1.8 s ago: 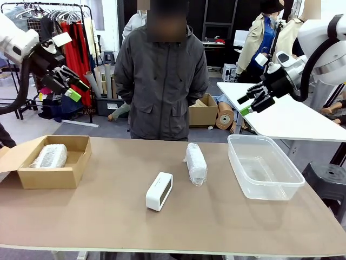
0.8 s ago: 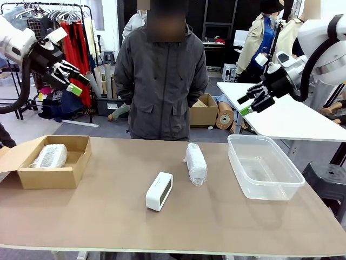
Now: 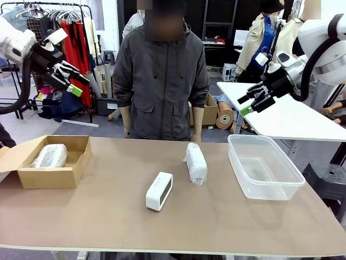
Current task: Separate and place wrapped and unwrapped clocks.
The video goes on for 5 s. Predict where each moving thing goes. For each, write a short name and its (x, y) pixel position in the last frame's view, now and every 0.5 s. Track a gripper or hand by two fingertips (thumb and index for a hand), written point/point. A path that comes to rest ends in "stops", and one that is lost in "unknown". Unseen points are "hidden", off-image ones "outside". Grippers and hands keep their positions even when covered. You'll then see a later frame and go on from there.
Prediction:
hand on the left: (129, 140)/(128, 146) (128, 139)/(128, 145) (129, 138)/(128, 145) (129, 138)/(129, 144) (131, 138)/(130, 144) (135, 139)/(134, 145) (140, 140)/(139, 146) (142, 140)/(142, 146) stops
hand on the right: (192, 145)/(196, 150) (208, 137)/(213, 141) (197, 133)/(200, 137) (181, 138)/(182, 147) (169, 142)/(169, 155) (172, 142)/(172, 155) (175, 143)/(174, 156) stops
robot's right gripper: (240, 103)/(242, 112) (240, 103)/(242, 112) (240, 103)/(242, 112) (240, 103)/(242, 112) (240, 103)/(242, 112) (240, 103)/(242, 112) (240, 103)/(242, 112) (238, 102)/(240, 112) (227, 108)/(227, 118) (216, 116)/(211, 128) (227, 120)/(220, 132)

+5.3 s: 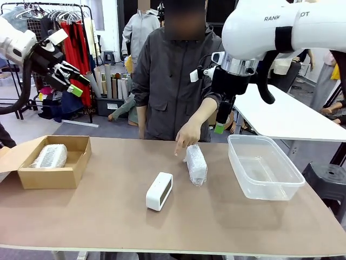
robot's right gripper: (225, 119)/(219, 131) (225, 122)/(217, 134) (222, 136)/(204, 152) (212, 159)/(187, 169) (199, 166)/(175, 174) (201, 167)/(177, 175) (195, 174)/(169, 176) (184, 186)/(157, 181) (174, 187)/(150, 178) (174, 187)/(152, 179) (176, 191)/(155, 183)

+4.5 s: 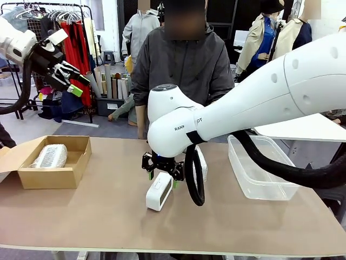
white unwrapped digital clock: (159, 191) (159, 191) (159, 191) (160, 192) (160, 193) (161, 181) (164, 161) (166, 141) (165, 133) (164, 126) (163, 119)
robot's right gripper: (174, 187)/(152, 179) (176, 191)/(155, 183) (174, 193)/(153, 184) (174, 194)/(156, 187) (169, 194)/(158, 189) (171, 193)/(158, 192) (172, 169)/(157, 172) (169, 141)/(155, 145) (166, 114)/(151, 117) stops

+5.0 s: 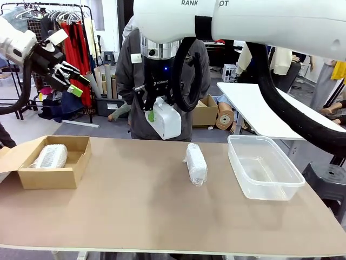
white unwrapped digital clock: (163, 119) (163, 119) (163, 119) (172, 115) (201, 120) (232, 120) (248, 118) (248, 120) (251, 120) (262, 125) (265, 139)
robot's right gripper: (166, 116)/(151, 119) (166, 116)/(151, 119) (166, 116)/(151, 119) (173, 113)/(160, 115) (201, 118)/(189, 118) (235, 116)/(223, 117) (251, 116)/(239, 116) (250, 117)/(238, 117) (250, 118)/(239, 117) (265, 120)/(253, 120) (267, 138)/(256, 137)

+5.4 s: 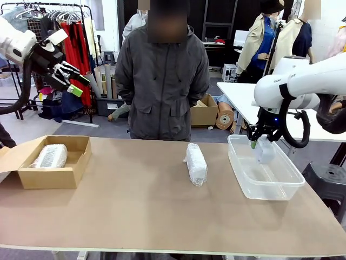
white unwrapped digital clock: (263, 149) (263, 160) (263, 166) (262, 167) (263, 169) (263, 171) (261, 170) stops
robot's right gripper: (265, 147)/(254, 146) (265, 154)/(254, 153) (264, 163)/(253, 161) (264, 164)/(253, 162) (264, 165)/(253, 164) (264, 170)/(253, 169) (267, 169)/(251, 167) (271, 166)/(250, 164) (273, 157)/(252, 155) stops

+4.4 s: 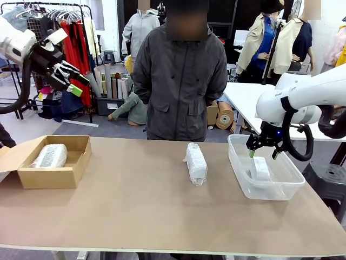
robot's right gripper: (273, 158)/(252, 155) (274, 158)/(252, 156) (276, 137)/(256, 141) (255, 125)/(246, 132) (248, 107)/(248, 115) (251, 93)/(256, 98) (251, 88)/(258, 95) (246, 86)/(250, 95) (252, 85)/(254, 95) stops

